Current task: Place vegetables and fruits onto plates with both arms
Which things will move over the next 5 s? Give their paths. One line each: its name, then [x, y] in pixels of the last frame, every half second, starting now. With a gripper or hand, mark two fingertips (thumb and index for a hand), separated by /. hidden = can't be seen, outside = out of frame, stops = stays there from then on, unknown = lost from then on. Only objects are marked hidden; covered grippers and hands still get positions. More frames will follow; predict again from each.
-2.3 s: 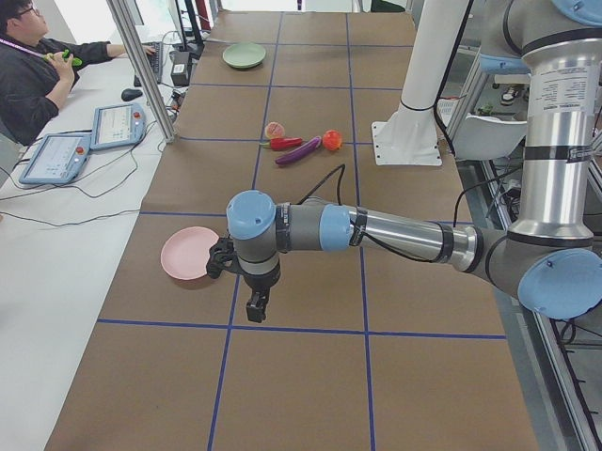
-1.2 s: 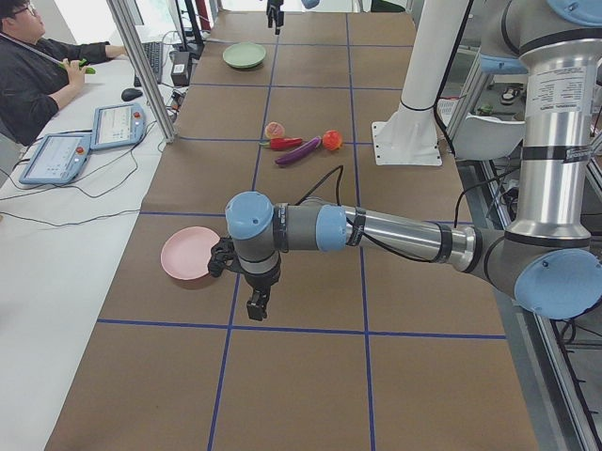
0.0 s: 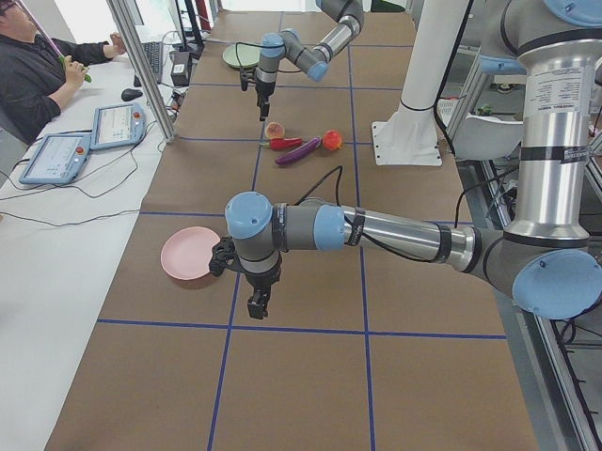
yellow-pink peach: [275, 132] [275, 132] [275, 132] [276, 129] [267, 105] [247, 63] [243, 51] [245, 50] [249, 49] [252, 49] [255, 48]
hand on the left: [71, 58]/[87, 69] [74, 64]/[87, 72] [77, 71]/[88, 76] [81, 76]/[90, 80] stops
hand on the right: [115, 43]/[112, 36] [82, 31]/[78, 23] [49, 19]/[44, 10] [34, 17]/[29, 9] stops
robot's right gripper: [263, 123]/[260, 109] [269, 137]/[266, 122] [271, 142]/[268, 126] [274, 142]/[272, 128] [268, 121]/[265, 109] [246, 73]/[242, 64] [246, 48]/[240, 42] [248, 50]/[242, 42] [243, 50]/[239, 42] [287, 76]/[284, 65] [323, 118]/[321, 104]

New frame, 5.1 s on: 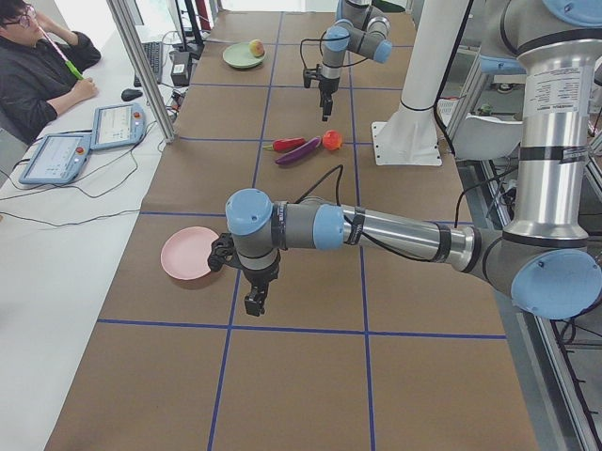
red pomegranate: [332, 140] [332, 140] [332, 140] [330, 138] [298, 108] [260, 73] [245, 61] [239, 58] [232, 55] [237, 56] [243, 57]
robot's left gripper: [260, 311]/[273, 279] [261, 312]/[273, 280] [261, 311]/[273, 280] [260, 311]/[273, 279] [258, 310]/[272, 278] [258, 310]/[272, 279] [259, 310]/[272, 279] [258, 308]/[271, 277] [256, 305]/[270, 274] [228, 291]/[247, 263] [217, 249]/[231, 222]
robot's right gripper: [325, 123]/[322, 110] [327, 141]/[325, 129] [329, 149]/[328, 136] [328, 149]/[327, 139] [301, 119]/[300, 109] [256, 79]/[254, 70] [237, 63]/[236, 55] [239, 58]/[238, 48] [239, 50]/[239, 39] [246, 30]/[247, 21] [274, 20]/[274, 13]

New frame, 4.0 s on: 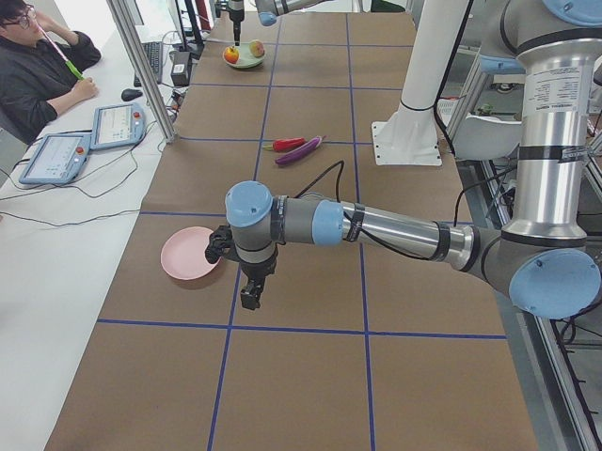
red pomegranate: [231, 54] [238, 56] [244, 57] stops
red chili pepper: [286, 145] [286, 145] [286, 145] [286, 145] [286, 145] [286, 145] [285, 145] [269, 143] [250, 154] [224, 197] [198, 240]
robot's left gripper: [255, 305]/[269, 274] [226, 289]/[245, 261] [217, 245]/[231, 219] [239, 181]/[249, 159] [267, 148]/[269, 130] [279, 144]/[277, 130] [282, 150]/[280, 142] [275, 150]/[275, 145] [237, 150]/[240, 146] [189, 188]/[195, 185] [180, 237]/[189, 234]
robot's right gripper: [239, 48]/[239, 38] [247, 29]/[248, 21] [276, 20]/[276, 12] [285, 17]/[284, 11] stops

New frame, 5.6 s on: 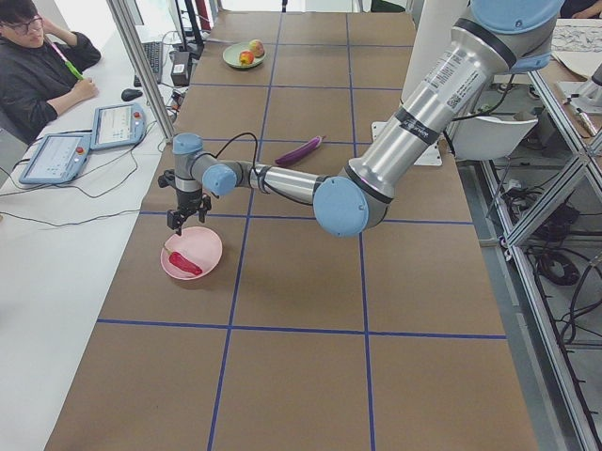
purple eggplant: [299, 151] [299, 151] [299, 151] [302, 152] [304, 152] [307, 153] [273, 170] [227, 192] [210, 221] [193, 249] [192, 252]
robot's left gripper: [180, 234]/[201, 223] [206, 199]/[214, 180] [259, 169]/[254, 150] [296, 166]/[288, 150] [310, 167]/[302, 154] [305, 162]/[301, 156] [272, 167]/[271, 161] [217, 200]/[221, 194] [185, 241]/[193, 235] [182, 246]/[192, 239] [175, 238]/[193, 221]

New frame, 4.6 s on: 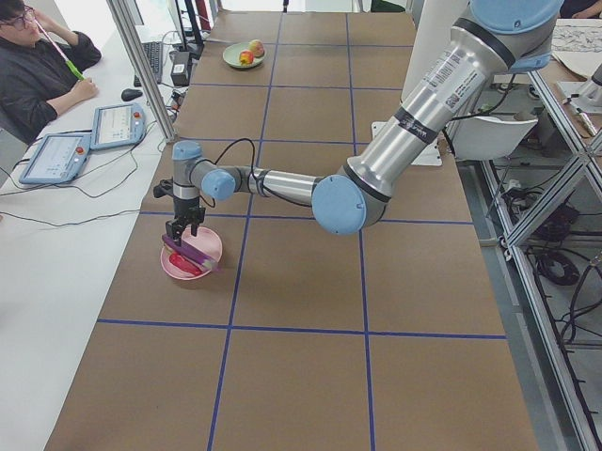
robot's left gripper: [180, 245]/[193, 237] [174, 237]/[193, 219] [181, 260]/[199, 236] [217, 310]/[231, 278] [251, 339]/[262, 305] [259, 338]/[269, 304] [259, 324]/[269, 290] [264, 326]/[273, 292] [267, 328]/[276, 293] [269, 328]/[278, 293] [273, 330]/[281, 295]
robot's right gripper: [286, 17]/[285, 11] [286, 17]/[285, 11] [286, 17]/[286, 10] [288, 17]/[287, 10] [290, 17]/[289, 11] [292, 20]/[292, 13] [293, 20]/[292, 12] [294, 17]/[294, 10] stops

